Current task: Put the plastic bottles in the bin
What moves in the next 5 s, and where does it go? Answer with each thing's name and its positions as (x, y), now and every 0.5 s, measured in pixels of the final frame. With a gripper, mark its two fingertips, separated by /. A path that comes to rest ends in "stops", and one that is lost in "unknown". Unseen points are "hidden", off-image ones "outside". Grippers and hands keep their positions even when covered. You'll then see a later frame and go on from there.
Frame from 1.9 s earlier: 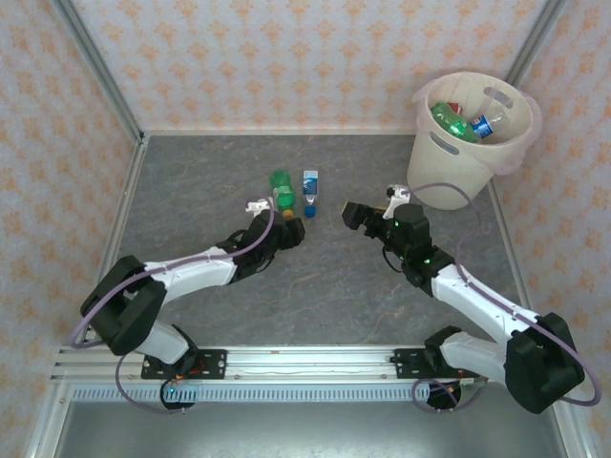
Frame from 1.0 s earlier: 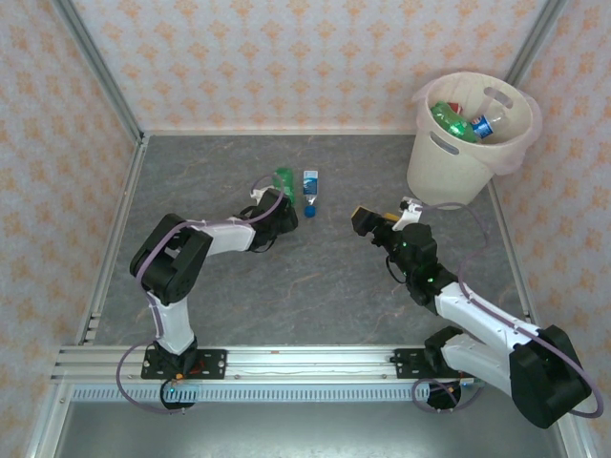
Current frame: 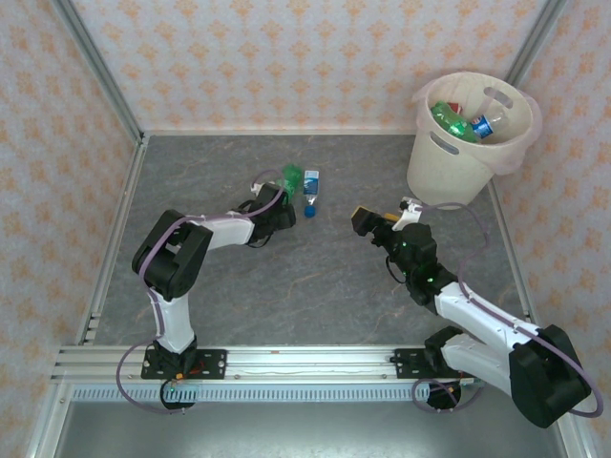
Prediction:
green plastic bottle with yellow cap: (289, 185) (288, 186) (287, 186) (288, 186) (303, 207) (298, 220) (293, 222) (296, 220) (320, 192) (394, 133) (448, 105)
robot's left gripper: (268, 217)/(287, 213) (267, 208)/(286, 207) (275, 210)/(283, 210) (270, 209)/(279, 209) (289, 236)/(297, 238) (286, 248)/(293, 252) (282, 251)/(290, 254) (268, 245)/(294, 255) (250, 236)/(283, 239) (244, 234)/(275, 233) (249, 241)/(278, 240)
robot's right gripper: (359, 208)/(385, 215) (359, 208)/(385, 215) (359, 208)/(385, 215) (358, 208)/(383, 215) (342, 197)/(360, 200) (304, 208)/(318, 209) (288, 215)/(299, 215) (290, 212)/(299, 213) (314, 189)/(325, 192) (385, 124)/(397, 132) (480, 76)/(493, 93)

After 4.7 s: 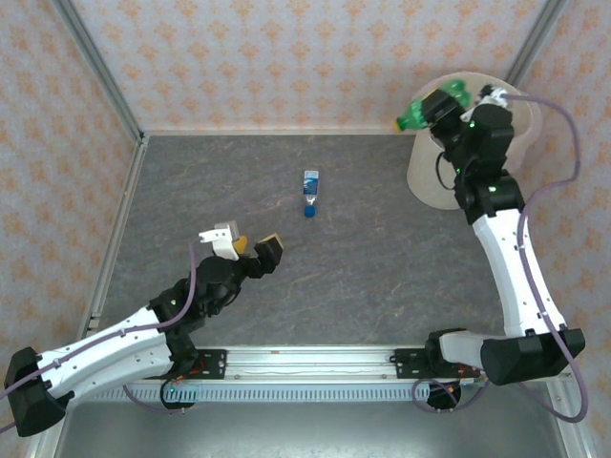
green plastic bottle with yellow cap: (434, 106) (456, 105) (479, 103) (489, 104) (492, 104) (488, 103) stops
robot's left gripper: (246, 238)/(275, 236) (252, 242)/(280, 242) (257, 246)/(284, 246) (258, 246)/(286, 246) (258, 246)/(287, 247) (262, 251)/(291, 251) (272, 252)/(302, 252) (273, 242)/(297, 240) (295, 216)/(314, 213) (302, 213)/(316, 211) (302, 210)/(313, 208)
robot's right gripper: (432, 96)/(445, 108) (492, 71)/(505, 89) (483, 75)/(497, 91) (468, 76)/(495, 103) (471, 59)/(499, 89) (391, 96)/(424, 116) (356, 159)/(388, 170) (353, 194)/(382, 202) (358, 207)/(385, 215) stops

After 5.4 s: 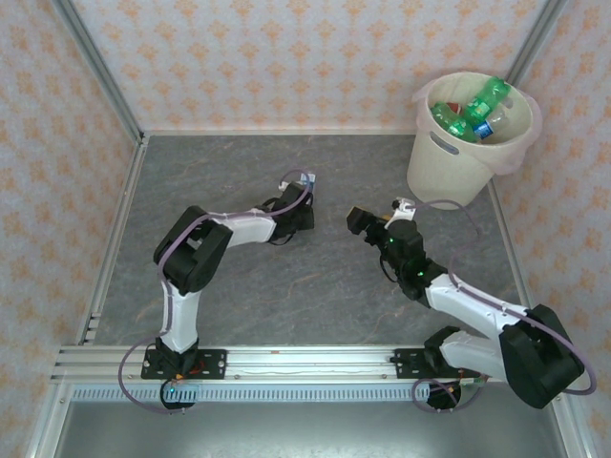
green plastic bottle with yellow cap: (484, 102) (484, 102) (484, 102) (484, 102) (484, 102) (484, 102) hidden hidden hidden (500, 123) (498, 124)
clear bottle with blue cap and label: (305, 195) (316, 201) (308, 217) (304, 225) (333, 188) (363, 152) (449, 99) hidden hidden hidden hidden
robot's left gripper: (301, 215)/(308, 215) (308, 228)/(315, 228) (303, 244)/(310, 246) (299, 252)/(305, 254) (292, 249)/(311, 258) (276, 240)/(302, 250) (274, 246)/(297, 255) (275, 250)/(295, 258) (275, 251)/(296, 258) (275, 250)/(295, 258) (272, 252)/(291, 260)
robot's right gripper: (356, 209)/(382, 217) (339, 210)/(364, 216) (320, 195)/(341, 199) (309, 206)/(326, 209) (313, 209)/(322, 210) (377, 132)/(387, 138) (473, 81)/(485, 93) (498, 67)/(512, 81) (491, 63)/(504, 75) (514, 73)/(527, 86) (507, 55)/(523, 68)

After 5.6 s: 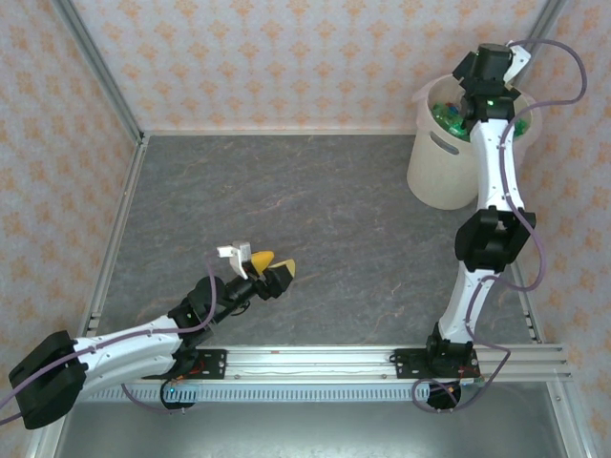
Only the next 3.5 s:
robot's left gripper: (273, 253)/(293, 261) (273, 253)/(292, 261) (261, 248)/(285, 251) (242, 233)/(272, 228) (206, 225)/(239, 213) (168, 220)/(202, 207) (172, 217)/(206, 208) (167, 217)/(201, 208)
robot's right gripper: (473, 65)/(502, 89) (492, 53)/(522, 81) (460, 92)/(493, 115) (413, 149)/(447, 162) (406, 210)/(441, 219) (410, 211)/(444, 220) (418, 211)/(451, 221) (420, 210)/(452, 220)

